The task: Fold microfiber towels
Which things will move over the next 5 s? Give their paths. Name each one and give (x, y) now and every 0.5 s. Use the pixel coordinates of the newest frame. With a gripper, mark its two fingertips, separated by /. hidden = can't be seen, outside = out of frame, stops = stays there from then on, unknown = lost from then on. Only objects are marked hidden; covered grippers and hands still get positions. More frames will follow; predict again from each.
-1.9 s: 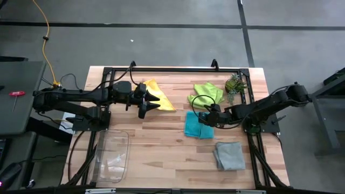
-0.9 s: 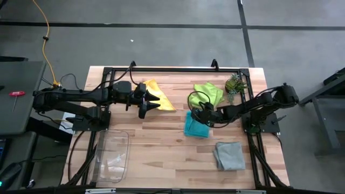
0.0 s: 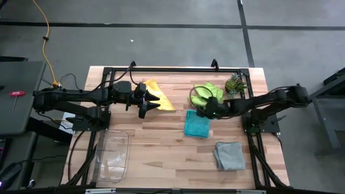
teal microfiber towel: (197, 124) (197, 124) (197, 124) (198, 124) (205, 131) (212, 141) (219, 149) (225, 151) (231, 151) stops
robot's right gripper: (197, 114)/(202, 115) (206, 124)/(213, 124) (204, 125)/(210, 126) (208, 123)/(208, 123) (208, 136)/(208, 136) (212, 146)/(212, 146) (227, 147)/(227, 147) (235, 148)/(235, 148) (243, 152)/(243, 152) (242, 154)/(242, 154) (243, 154)/(246, 153)

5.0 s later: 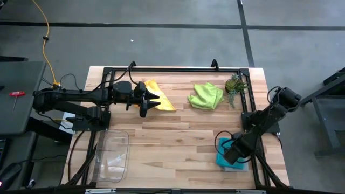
green microfiber towel: (206, 96) (206, 96) (206, 96) (206, 96) (206, 96) (205, 96) (204, 95) (203, 95) (190, 110) (177, 133) (184, 126)
robot's left gripper: (160, 98)/(161, 103) (160, 98)/(161, 103) (160, 99)/(160, 104) (154, 93)/(154, 99) (152, 91)/(152, 97) (155, 92)/(155, 98) (155, 95)/(155, 101) (155, 96)/(155, 101) (154, 97)/(154, 103) (159, 96)/(159, 102) (169, 124)/(169, 130)
robot's right gripper: (243, 154)/(246, 153) (228, 143)/(234, 142) (197, 132)/(201, 129) (178, 104)/(180, 101) (196, 89)/(201, 88) (193, 83)/(198, 82) (194, 88)/(199, 86) (191, 87)/(192, 87) (174, 106)/(174, 106) (182, 115)/(182, 115) (181, 112)/(181, 112)

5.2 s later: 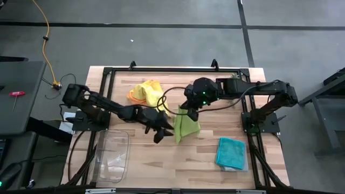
green microfiber towel: (186, 123) (185, 120) (184, 119) (183, 118) (182, 117) (184, 110) (186, 98) (189, 92) (192, 100) (194, 116) (196, 118)
robot's left gripper: (173, 129)/(173, 135) (173, 125)/(175, 130) (169, 128)/(170, 134) (169, 132)/(170, 137) (168, 132)/(169, 133) (167, 125)/(167, 125) (162, 97)/(162, 97) (163, 77)/(163, 77) (173, 108)/(173, 108) (174, 135)/(174, 135) (174, 129)/(174, 129)
robot's right gripper: (181, 107)/(181, 107) (181, 101)/(181, 101) (181, 100)/(181, 100) (179, 99)/(179, 99) (180, 100)/(180, 100) (184, 97)/(184, 97) (209, 93)/(209, 93) (216, 79)/(216, 79) (219, 104)/(219, 104) (215, 128)/(215, 128) (223, 134)/(223, 134)

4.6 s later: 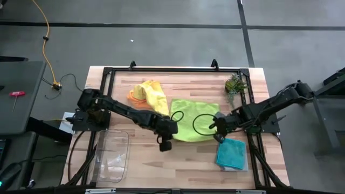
green microfiber towel: (194, 120) (197, 118) (197, 115) stops
robot's left gripper: (173, 137)/(173, 137) (174, 125)/(174, 125) (176, 111)/(176, 111) (176, 108)/(176, 108) (178, 104)/(178, 104) (177, 105)/(177, 105) (177, 104)/(177, 104) (176, 100)/(176, 102) (171, 97)/(173, 103) (169, 99)/(169, 105) (157, 96)/(157, 103)
robot's right gripper: (217, 133)/(217, 133) (223, 131)/(223, 131) (222, 116)/(222, 116) (224, 116)/(224, 116) (224, 113)/(224, 113) (224, 113)/(224, 113) (224, 111)/(229, 110) (216, 112)/(222, 110) (220, 114)/(226, 113) (218, 117)/(224, 116) (218, 116)/(224, 116)

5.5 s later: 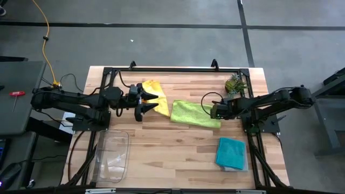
green microfiber towel: (196, 114) (196, 114) (199, 114) (201, 114) (210, 117) (203, 116) (197, 114) (195, 115) stops
robot's left gripper: (158, 97)/(159, 104) (158, 97)/(159, 104) (158, 97)/(159, 104) (158, 97)/(159, 104) (158, 95)/(159, 102) (158, 95)/(159, 102) (158, 98)/(159, 105) (164, 112)/(165, 116) (174, 124)/(174, 125) stops
robot's right gripper: (218, 116)/(224, 116) (216, 117)/(222, 117) (220, 118)/(222, 118) (223, 118)/(223, 118) (229, 116)/(229, 116) (214, 111)/(214, 111) (202, 110)/(202, 110) (197, 110)/(197, 110) (196, 112)/(196, 112) (196, 111)/(196, 111) (191, 114)/(191, 114)

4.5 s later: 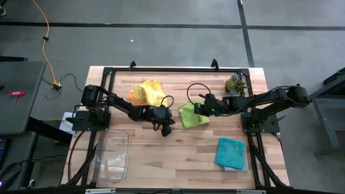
green microfiber towel: (194, 115) (194, 115) (194, 115) (194, 115) (194, 115) (194, 115) (194, 115) (194, 119) (200, 133) (212, 144) (224, 149)
robot's left gripper: (175, 123)/(175, 123) (175, 122)/(175, 122) (175, 123)/(175, 123) (169, 114)/(169, 114) (156, 100)/(156, 100) (143, 100)/(143, 100) stops
robot's right gripper: (196, 111)/(196, 111) (191, 114)/(191, 114) (191, 113)/(192, 113) (185, 109)/(190, 109) (200, 110)/(207, 107) (201, 114)/(208, 112) (201, 116)/(206, 114) (202, 118)/(202, 118) (207, 132)/(208, 132) (221, 142)/(221, 142) (233, 149)/(233, 149)

